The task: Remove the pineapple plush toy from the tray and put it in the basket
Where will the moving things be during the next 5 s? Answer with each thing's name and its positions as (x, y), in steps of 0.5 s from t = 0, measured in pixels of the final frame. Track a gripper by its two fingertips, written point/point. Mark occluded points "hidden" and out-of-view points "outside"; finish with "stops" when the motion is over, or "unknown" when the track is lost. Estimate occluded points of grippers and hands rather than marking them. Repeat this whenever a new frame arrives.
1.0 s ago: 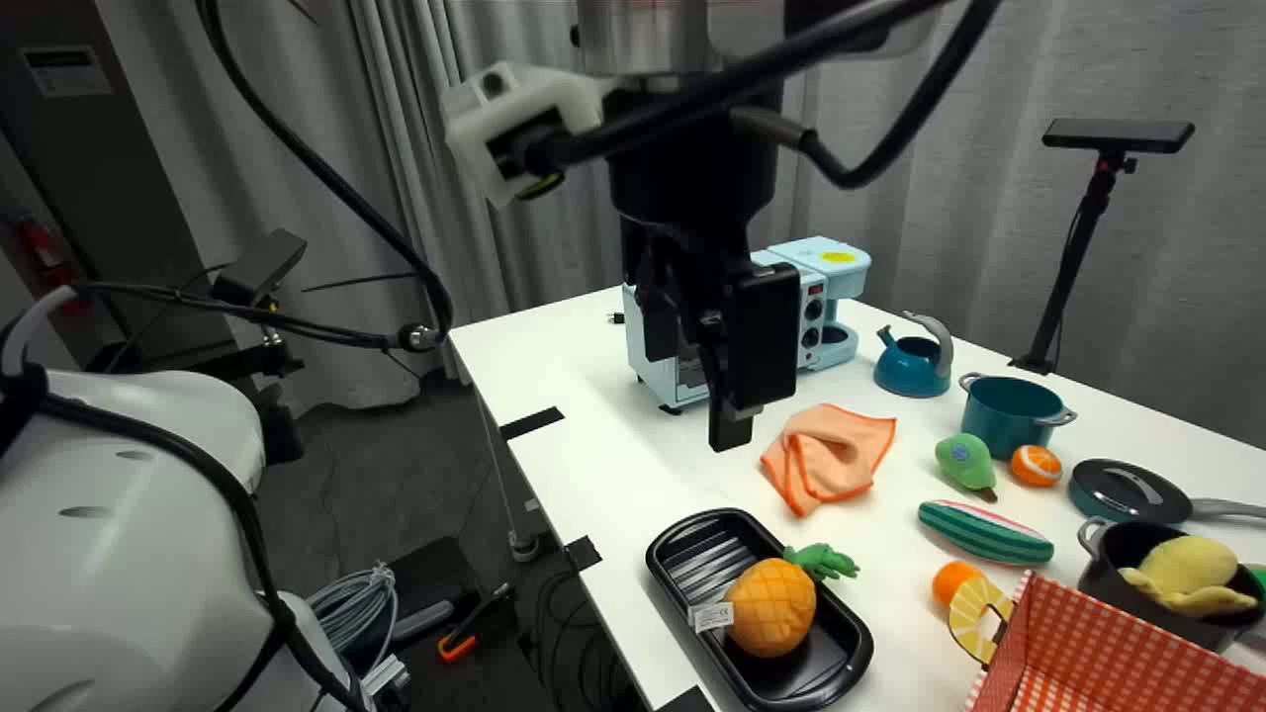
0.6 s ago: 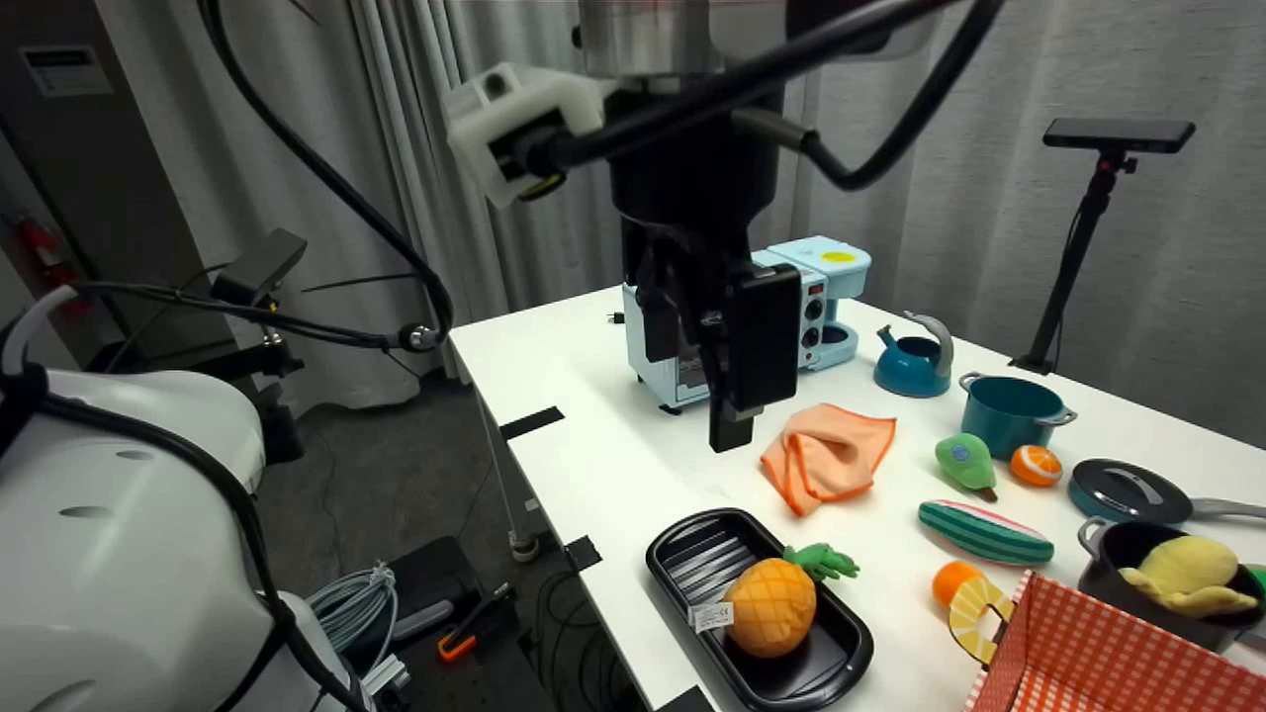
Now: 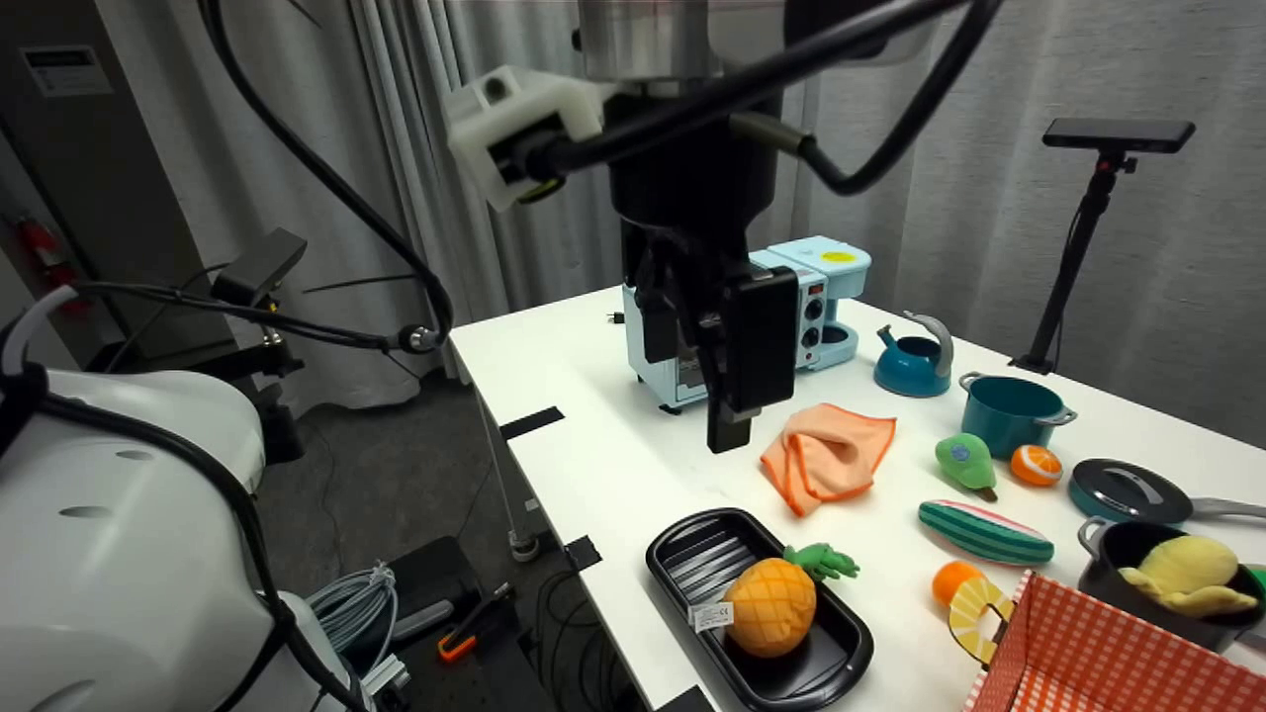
pineapple plush toy: (779, 599) (779, 599) (779, 599) (779, 599) (779, 599) (779, 599) (763, 602) (760, 599) (760, 598) (762, 592) (776, 565)
black two-finger gripper: (728, 441)/(661, 356) (682, 439)/(633, 367) (678, 439)/(631, 388) (738, 478)/(686, 428) (797, 516)/(742, 469) (865, 622)/(798, 559) (859, 643)/(794, 577) (834, 614)/(773, 555) (797, 622)/(743, 563) (764, 634)/(720, 580) (766, 598)/(733, 554)

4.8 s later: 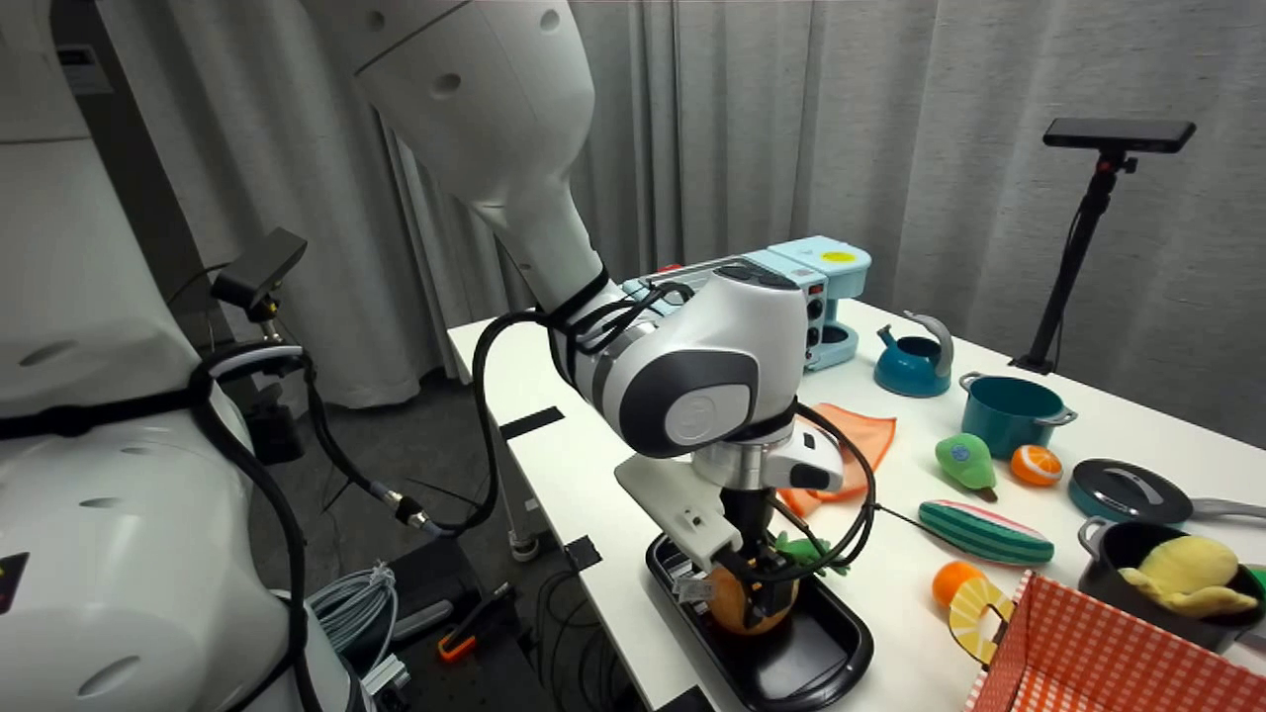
pineapple plush toy: (762, 585) (798, 535) (834, 485) (960, 400) (1139, 427) hidden hidden hidden (1076, 654) stops
black two-finger gripper: (754, 621)/(720, 576) (785, 564)/(753, 523) (817, 506)/(787, 470) (933, 421)/(907, 389) (1104, 447)/(1078, 411) outside outside outside (1230, 638)/(1264, 688) (1207, 590)/(1264, 638) (1197, 568)/(1264, 613)

